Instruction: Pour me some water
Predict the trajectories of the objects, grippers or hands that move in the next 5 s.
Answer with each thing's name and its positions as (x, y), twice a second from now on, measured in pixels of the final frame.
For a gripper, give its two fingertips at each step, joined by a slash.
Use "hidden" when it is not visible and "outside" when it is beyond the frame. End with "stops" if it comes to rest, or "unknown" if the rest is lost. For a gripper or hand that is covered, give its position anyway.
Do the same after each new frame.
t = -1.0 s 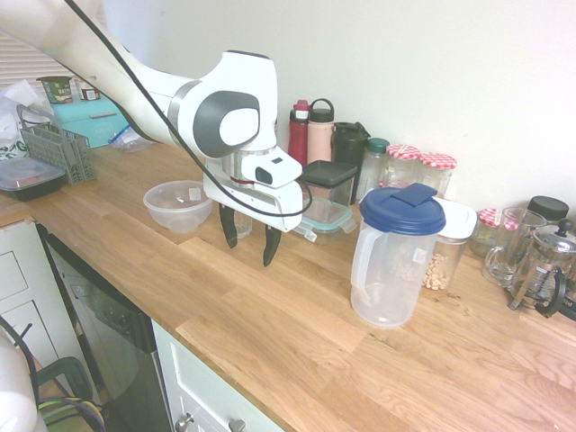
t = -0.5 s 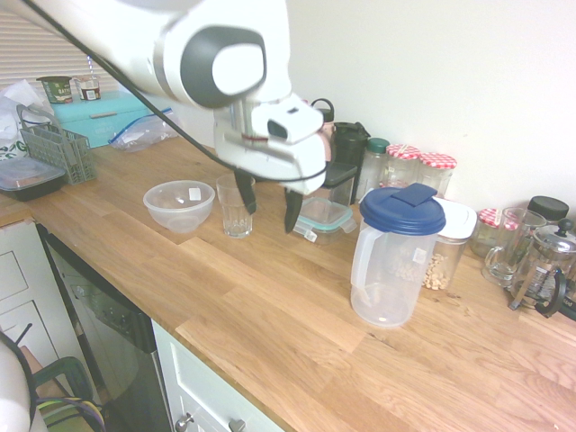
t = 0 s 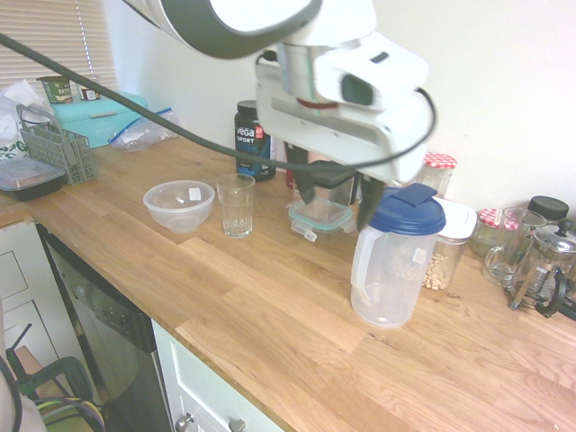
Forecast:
clear pitcher with blue lid: (394, 255) (394, 255) (395, 253) (392, 246) (381, 228) (370, 210) (341, 202) (303, 199) (266, 196) (270, 189) (272, 164)
gripper: (364, 223)/(315, 197) (405, 255)/(357, 229) (399, 252)/(354, 231) (388, 250)/(361, 237) (380, 249)/(369, 243) (375, 213)/(369, 212) (304, 142)/(299, 142) (256, 141)/(252, 142) (263, 146)/(259, 147) (266, 145)/(262, 146) (269, 110)/(265, 111)

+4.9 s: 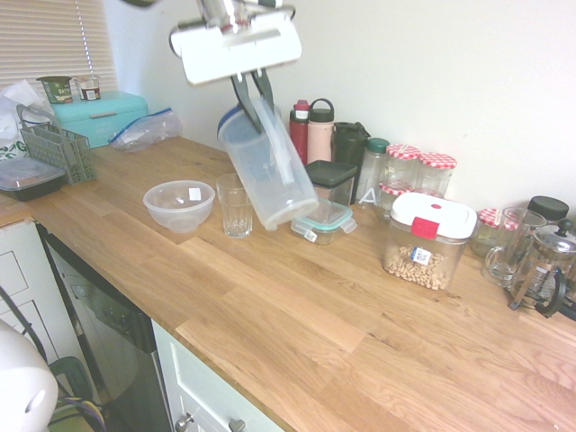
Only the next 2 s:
clear pitcher with blue lid: (266, 164) (310, 164) (376, 210) (402, 242) (401, 261)
gripper: (266, 122)/(263, 123) (310, 120)/(305, 121) (381, 189)/(376, 188) (388, 261)/(383, 259) (391, 268)/(386, 266)

